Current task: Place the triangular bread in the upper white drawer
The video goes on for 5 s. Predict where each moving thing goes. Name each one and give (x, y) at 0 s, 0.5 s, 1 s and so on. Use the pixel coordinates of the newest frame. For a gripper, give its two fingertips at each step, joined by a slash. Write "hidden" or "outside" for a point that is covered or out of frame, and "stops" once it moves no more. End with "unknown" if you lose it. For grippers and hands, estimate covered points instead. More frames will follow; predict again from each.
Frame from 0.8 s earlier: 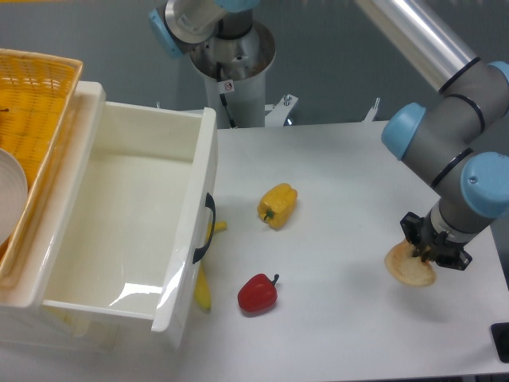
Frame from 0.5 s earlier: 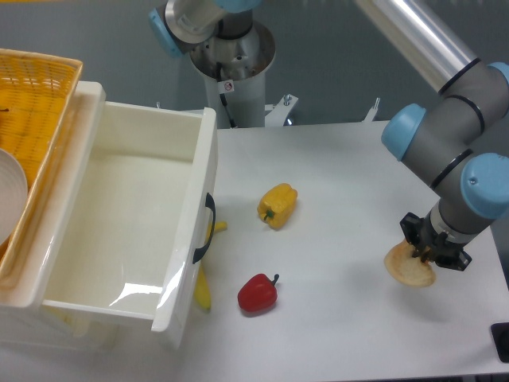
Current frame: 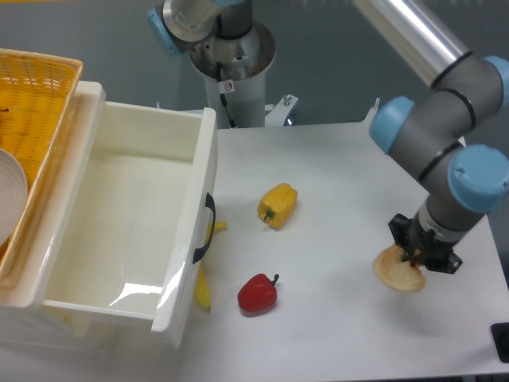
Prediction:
triangular bread: (399, 268) (342, 246) (282, 225) (196, 219) (145, 219) (134, 227) (132, 235) stops
gripper: (409, 271)/(409, 271) (355, 252)/(355, 252) (290, 224)/(290, 224) (189, 218)/(189, 218) (154, 222)/(154, 222) (148, 231)/(144, 228) (155, 241)/(123, 214) (158, 240)/(115, 210) (223, 253)/(172, 228) (326, 252)/(272, 237) (377, 263)/(330, 243)

